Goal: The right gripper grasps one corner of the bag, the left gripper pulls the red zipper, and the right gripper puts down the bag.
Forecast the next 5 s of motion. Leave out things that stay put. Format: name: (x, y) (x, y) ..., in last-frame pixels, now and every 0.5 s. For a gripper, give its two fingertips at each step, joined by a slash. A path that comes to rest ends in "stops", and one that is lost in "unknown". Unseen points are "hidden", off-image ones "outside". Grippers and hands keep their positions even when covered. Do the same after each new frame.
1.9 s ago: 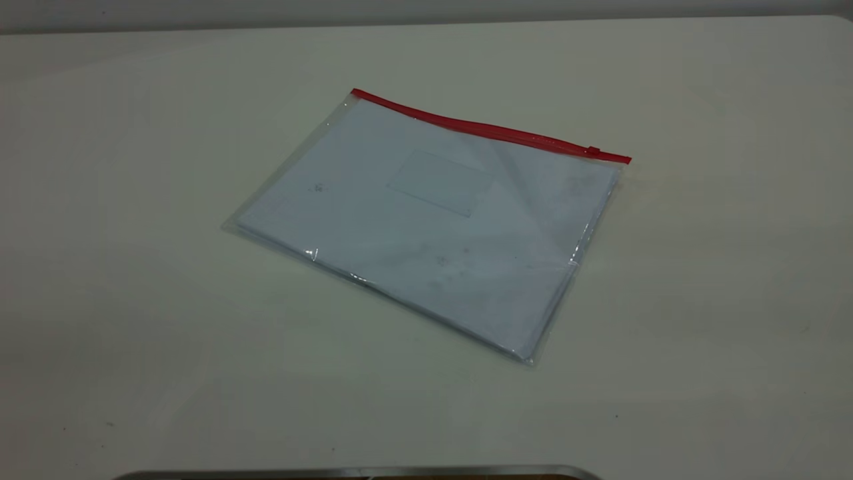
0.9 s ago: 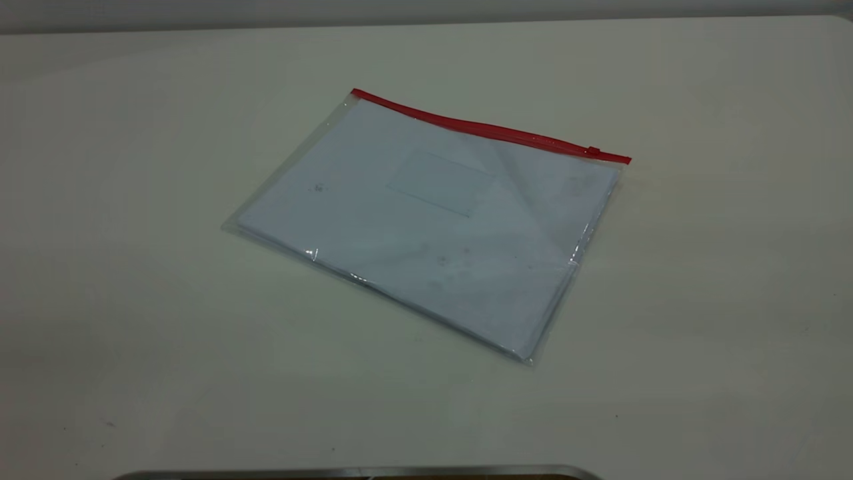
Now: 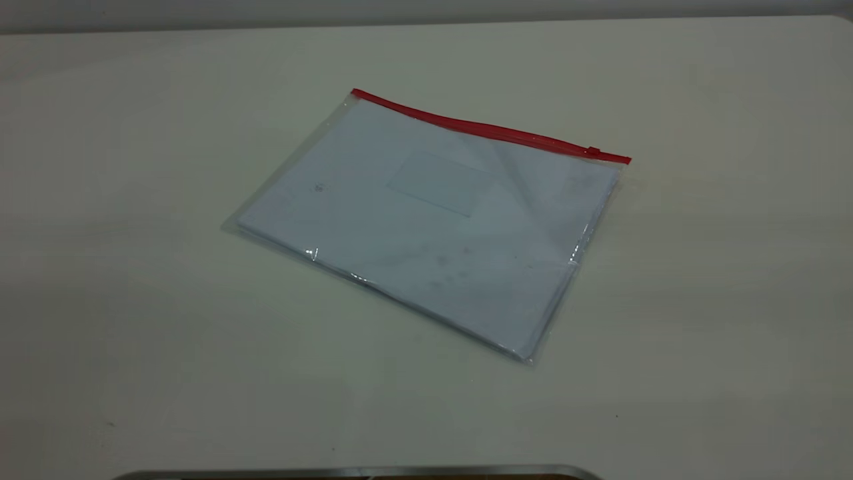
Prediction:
clear document bag with red zipper: (436, 217) (436, 217) (436, 217) (436, 217) (436, 217) (436, 217) (436, 217) (434, 214) (423, 222) (385, 264) (365, 283)
robot's right gripper: outside outside (761, 115)/(820, 123) (641, 165)/(675, 169) (611, 166)/(635, 175) (596, 163)/(618, 175) (631, 166)/(652, 180) (575, 168)/(595, 181) (580, 166)/(583, 168) (538, 98)/(540, 99) (546, 158)/(547, 158)

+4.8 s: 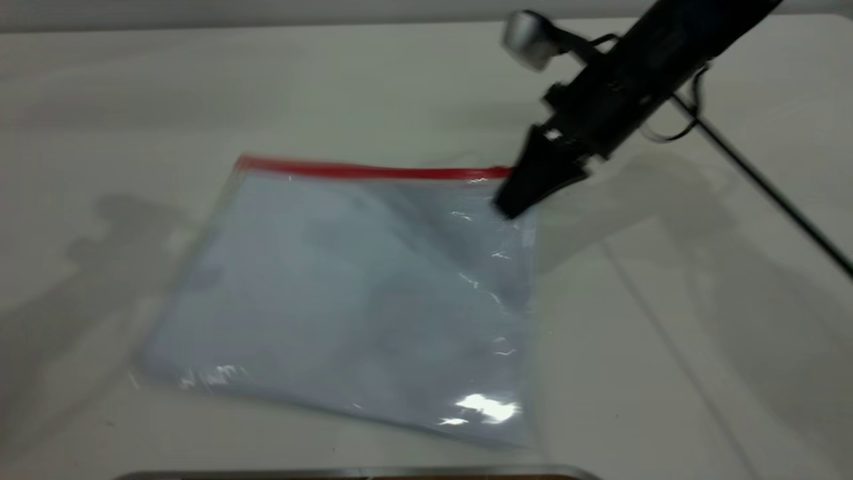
clear document bag with red zipper: (360, 292) (377, 263) (385, 251) (386, 251) (388, 252) (389, 253) (411, 232) (445, 202) (460, 187) stops
robot's left gripper: outside outside (443, 61)/(468, 64) (467, 65)/(491, 68) (470, 74)/(488, 76) (476, 77)/(484, 77) (481, 65)/(485, 66) (449, 69)/(453, 70) (362, 79)/(366, 81) (289, 113)/(293, 115) (261, 123)/(266, 124)
robot's right gripper: (511, 205)/(512, 205) (491, 114)/(492, 114) (485, 116)/(486, 116) (486, 117)/(487, 118) (487, 119)/(489, 119) (488, 119)/(489, 119) (510, 91)/(511, 92) (543, 57)/(544, 58) (562, 29)/(563, 31) stops

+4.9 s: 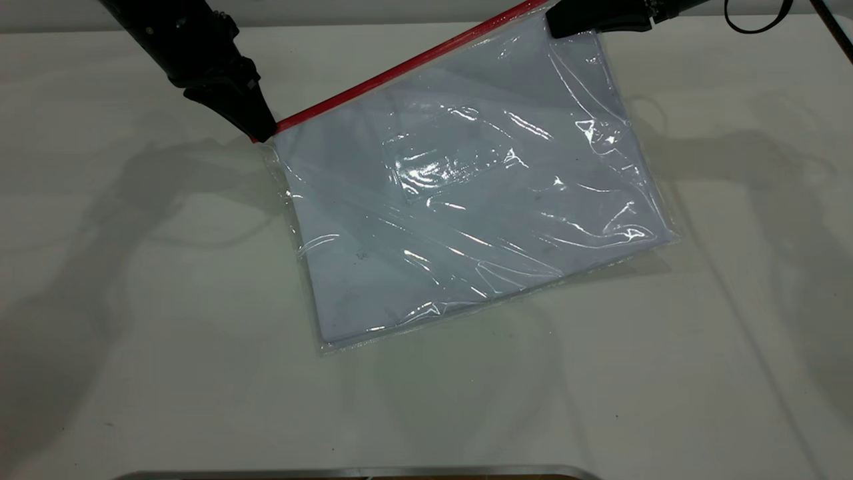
clear document bag with red zipper: (461, 180) (473, 191) (482, 199) stops
robot's left gripper: (261, 125)/(265, 126) (256, 6)/(276, 9) outside outside outside outside outside outside outside outside outside
robot's right gripper: (562, 26)/(563, 27) (573, 62)/(578, 64) (656, 122)/(687, 111) (716, 45)/(753, 46) outside outside outside outside outside outside outside

